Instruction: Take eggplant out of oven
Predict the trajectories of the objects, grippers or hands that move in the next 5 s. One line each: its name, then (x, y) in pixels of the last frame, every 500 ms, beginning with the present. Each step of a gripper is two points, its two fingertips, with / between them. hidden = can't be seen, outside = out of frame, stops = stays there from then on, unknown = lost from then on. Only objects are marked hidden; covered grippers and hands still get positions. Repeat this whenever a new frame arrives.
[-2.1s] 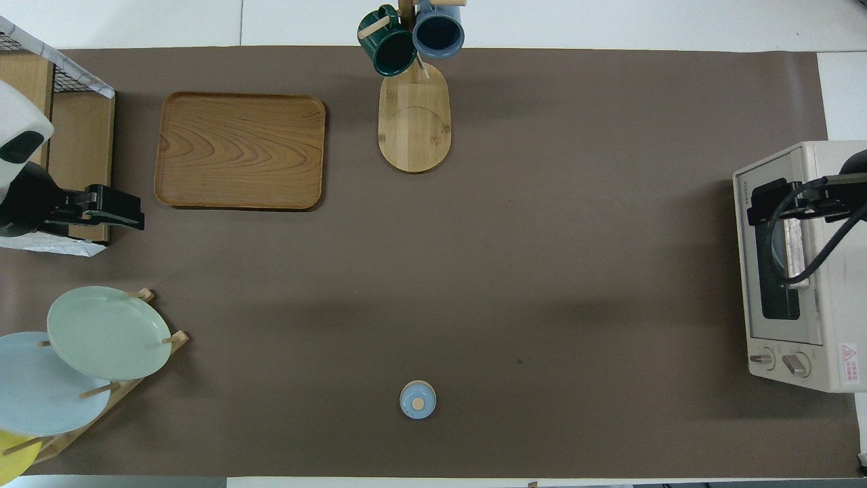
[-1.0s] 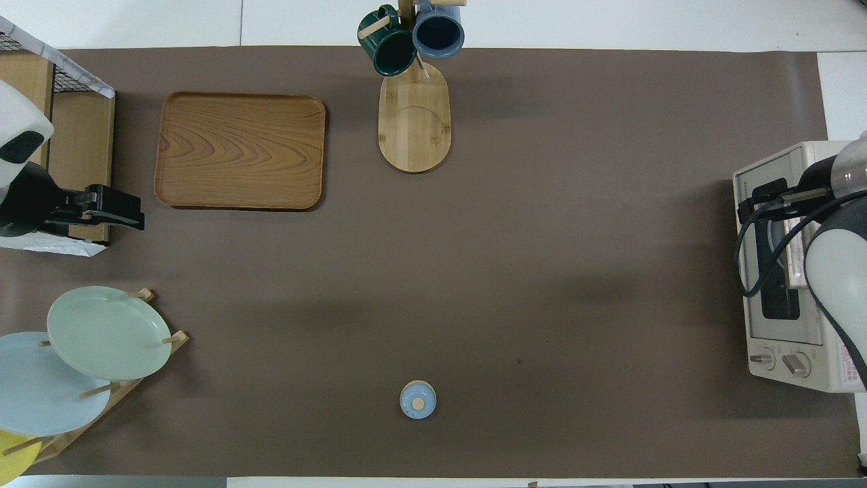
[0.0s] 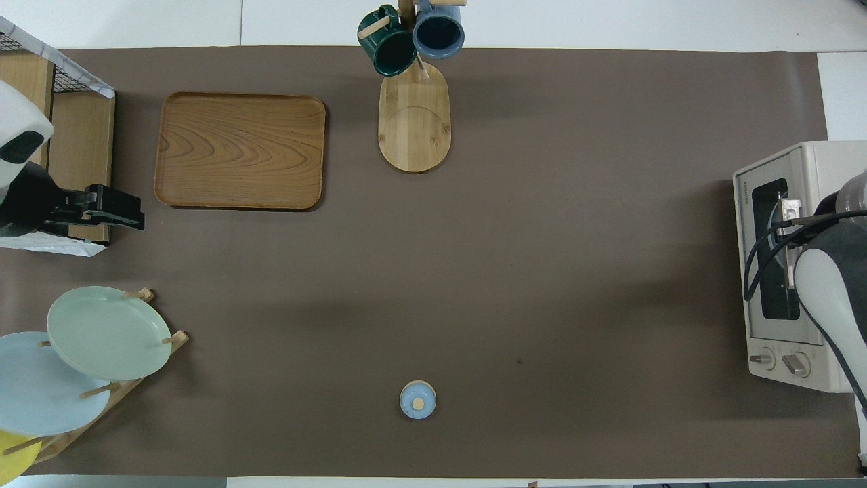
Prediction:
toaster oven door: (778, 248) (761, 248) (738, 249) (719, 251) (705, 254) stops
light blue plate: hidden hidden hidden hidden hidden (768, 232) hidden (760, 232) (758, 233) (755, 238) (673, 274)
robot's right gripper: (797, 238)/(796, 238) (767, 233)/(766, 233) (699, 232)/(699, 232) (674, 235)/(674, 235) (655, 240)/(655, 240) (635, 251)/(634, 251) (686, 244)/(672, 245) (734, 254)/(716, 255) (722, 254)/(705, 256) (714, 255)/(712, 255) (575, 262)/(573, 262)

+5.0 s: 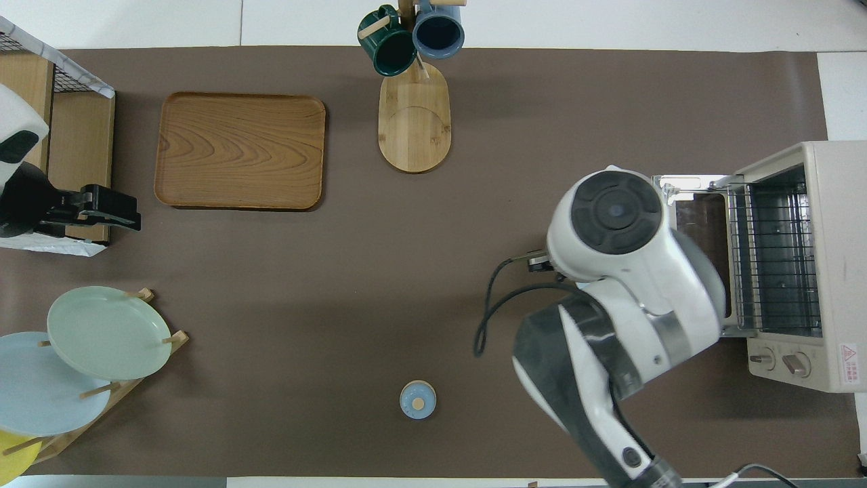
toaster oven door: (700, 255) (700, 255) (700, 255) (700, 255) (700, 255) (700, 255) (700, 255) (704, 254) (729, 250) (762, 248) (778, 248)
light blue plate: (673, 274) (546, 260) (425, 282) stops
dark purple eggplant: hidden (563, 257) (448, 285) hidden (446, 287) (446, 287) (446, 287) (446, 287) (446, 287) (444, 287) (418, 271)
robot's left gripper: (132, 220)/(60, 227) (129, 219)/(57, 227) (129, 218)/(57, 225) (128, 212)/(56, 220) (169, 214)/(100, 220) (340, 249)/(281, 254) (458, 282)/(407, 283) (474, 284)/(428, 284) (462, 275)/(422, 274) (449, 271)/(424, 271) (429, 264)/(408, 264)
robot's right gripper: (575, 262)/(573, 262) (450, 277)/(449, 277) (382, 284)/(380, 284) (396, 262)/(372, 259) (543, 229)/(528, 229) (627, 243)/(627, 243) (646, 246)/(646, 246) (653, 244)/(652, 244) (709, 229)/(708, 229) (782, 231)/(781, 231) (810, 224)/(799, 225)

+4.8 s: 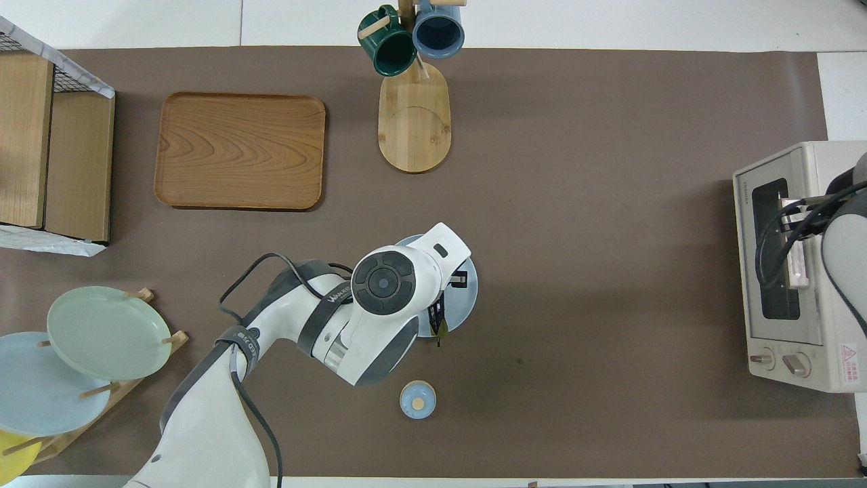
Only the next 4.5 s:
dark purple eggplant: (440, 287) (386, 245) (252, 165) (233, 149) (236, 148) (240, 152) stops
robot's left gripper: (444, 274)/(423, 274) (382, 217)/(359, 220) (261, 154)/(239, 158) (240, 137)/(219, 139) (245, 137)/(221, 138) (230, 125)/(180, 129) (157, 156)/(90, 160) (126, 242)/(51, 247) (128, 224)/(55, 231) (139, 215)/(68, 222)
robot's right gripper: (803, 231)/(796, 232) (792, 220)/(771, 222) (823, 216)/(752, 225) (832, 218)/(760, 227) (822, 224)/(747, 231) (827, 223)/(752, 229) stops

